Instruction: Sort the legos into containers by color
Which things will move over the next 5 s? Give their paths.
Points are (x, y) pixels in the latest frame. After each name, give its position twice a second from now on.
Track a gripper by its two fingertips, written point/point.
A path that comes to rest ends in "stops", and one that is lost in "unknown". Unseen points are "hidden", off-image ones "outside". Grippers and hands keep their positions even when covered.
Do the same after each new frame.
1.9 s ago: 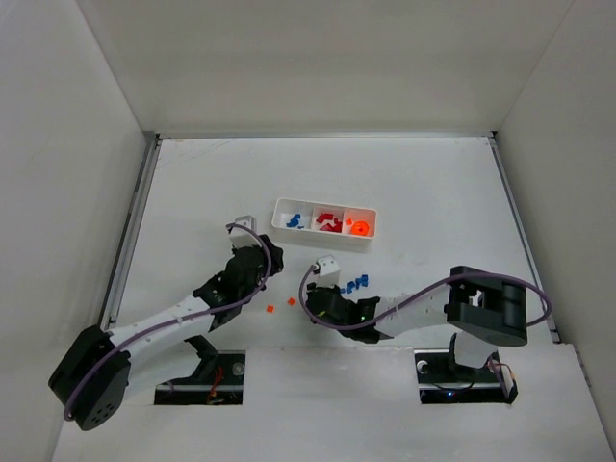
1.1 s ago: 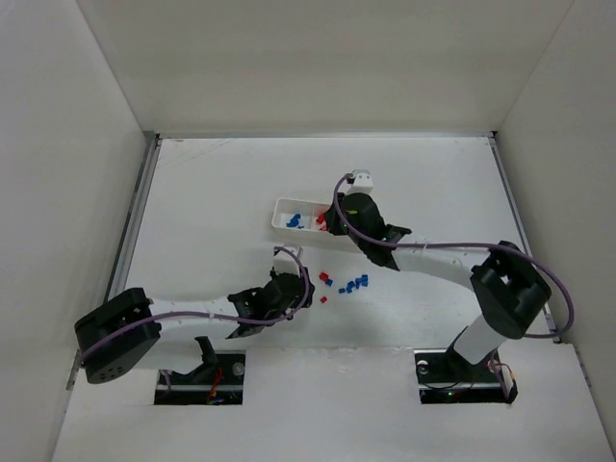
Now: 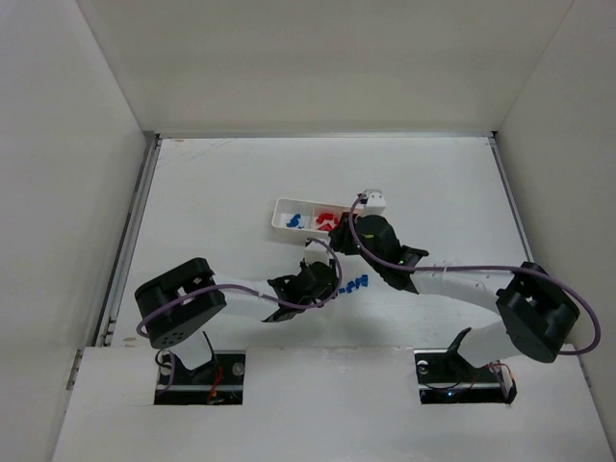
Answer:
robot's left gripper: (329, 279)/(338, 280) (329, 279)/(337, 280) (330, 275)/(335, 276) (297, 223)/(302, 223) (289, 212)/(299, 210) (306, 248)/(316, 249) (320, 281)/(332, 285) (335, 289)/(347, 297) (340, 289)/(349, 296) (345, 289)/(349, 291) (323, 268)/(327, 270)
robot's right gripper: (331, 232)/(341, 231) (346, 236)/(357, 237) (361, 249)/(367, 249) (367, 272)/(374, 273) (364, 281)/(374, 282) (361, 277)/(369, 278) (361, 272)/(365, 273) (364, 260)/(367, 261) (368, 260)/(371, 260) (370, 261)/(373, 261) (362, 258)/(366, 258)

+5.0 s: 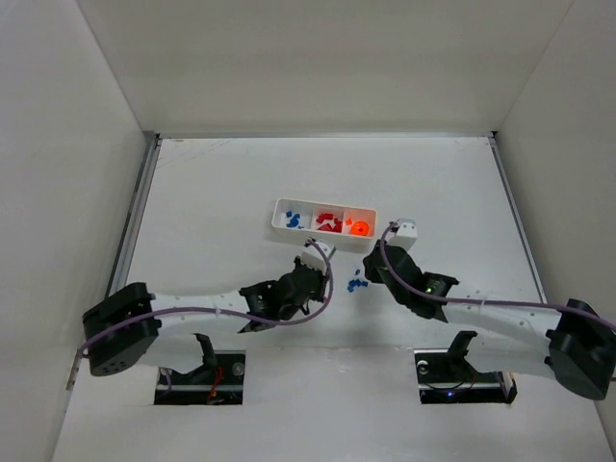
red lego brick: hidden (325, 274) (325, 274) hidden hidden hidden hidden (319, 215) (319, 213) (320, 213) hidden
robot's left gripper: (325, 271)/(329, 273) (286, 249)/(290, 249) (284, 235)/(288, 235) (291, 216)/(296, 215) (284, 220)/(296, 218) (282, 269)/(294, 270) (283, 291)/(299, 295) (284, 297)/(298, 301) (290, 299)/(298, 302) (297, 289)/(302, 291) (342, 230)/(347, 231)
robot's right gripper: (365, 259)/(368, 259) (309, 217)/(312, 217) (305, 210)/(313, 211) (330, 256)/(342, 255) (319, 272)/(335, 269) (322, 274)/(326, 273) (323, 235)/(327, 234) (320, 218)/(333, 218) (330, 231)/(342, 231) (358, 238)/(372, 239) (392, 248)/(404, 253)

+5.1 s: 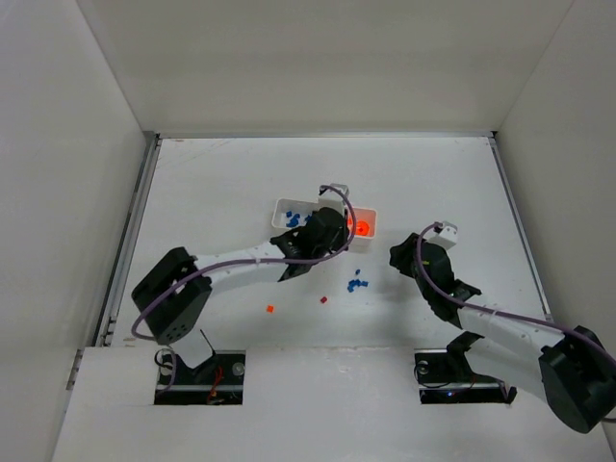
small blue lego: (357, 271) (357, 271) (357, 271) hidden hidden hidden hidden hidden (309, 217) (309, 217) hidden
small blue lego: (351, 284) (351, 284) (351, 284) hidden hidden (351, 284) (351, 284) (351, 284) (350, 280) (348, 268) hidden
robot's left gripper: (342, 230)/(347, 231) (352, 222)/(362, 224) (344, 255)/(353, 258) (350, 267)/(360, 272) (352, 266)/(355, 268) (328, 229)/(332, 230) (305, 222)/(309, 222) (298, 221)/(306, 219) (300, 239)/(310, 240) (286, 259)/(296, 260) (297, 280)/(307, 282)
robot's right gripper: (392, 248)/(404, 253) (392, 246)/(403, 251) (389, 252)/(396, 254) (387, 252)/(396, 255) (385, 253)/(391, 255) (358, 274)/(366, 273) (352, 277)/(361, 276) (352, 279)/(359, 278) (356, 277)/(357, 277) (327, 232)/(329, 232) (300, 210)/(309, 211)

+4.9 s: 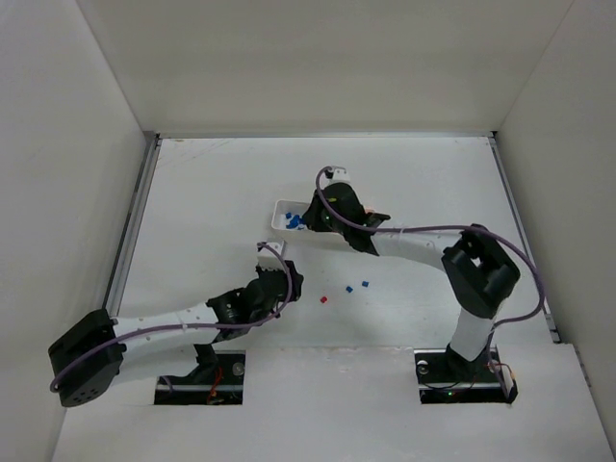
small red lego: (323, 299) hidden hidden hidden hidden hidden (321, 220) stops
robot's left gripper: (291, 274)/(301, 275) (318, 292)/(328, 296) (320, 296)/(330, 301) (319, 296)/(327, 299) (320, 282)/(323, 283) (324, 217)/(332, 217) (295, 214)/(306, 213) (244, 239)/(255, 234) (240, 239)/(251, 234) stops
robot's right gripper: (305, 216)/(307, 217) (327, 218)/(332, 219) (362, 243)/(370, 244) (363, 247)/(370, 248) (365, 252)/(373, 253) (363, 259)/(370, 260) (320, 277)/(326, 276) (266, 306)/(278, 297) (261, 312)/(270, 303) (266, 307)/(271, 302) (286, 308)/(288, 305)

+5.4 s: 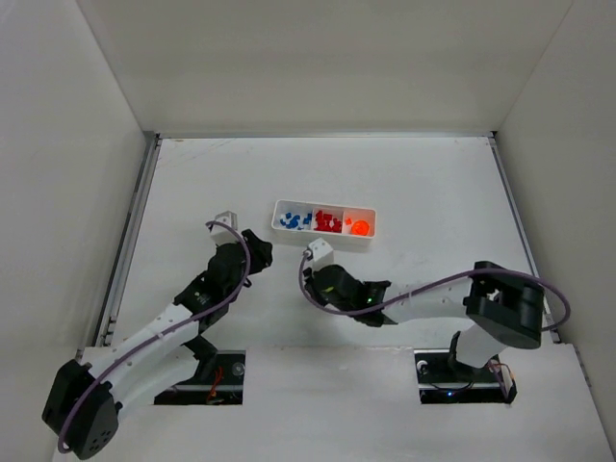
small blue lego: hidden (349, 289) hidden hidden hidden hidden hidden (298, 227) (298, 227) hidden (298, 227)
small blue lego: hidden (365, 284) (365, 284) (365, 284) hidden hidden hidden hidden hidden hidden (297, 218)
robot's left gripper: (257, 246)/(269, 243) (310, 278)/(322, 281) (337, 279)/(351, 285) (345, 284)/(358, 290) (350, 286)/(355, 289) (328, 250)/(334, 251) (296, 228)/(302, 227) (288, 220)/(301, 218) (251, 251)/(276, 246) (233, 259)/(263, 247) (231, 262)/(261, 249)
robot's right gripper: (306, 284)/(309, 282) (359, 223)/(362, 222) (354, 215)/(364, 215) (370, 233)/(378, 234) (367, 258)/(378, 260) (358, 282)/(370, 284) (358, 282)/(364, 282) (357, 283)/(361, 284) (320, 238)/(323, 238) (292, 214)/(304, 215) (365, 217)/(380, 221)

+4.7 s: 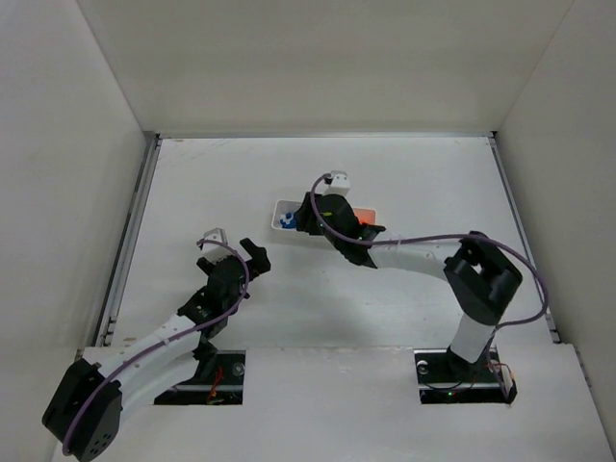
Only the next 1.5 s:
robot's right gripper: (297, 213)/(311, 214) (400, 224)/(414, 230) (436, 239)/(447, 249) (428, 249)/(439, 259)

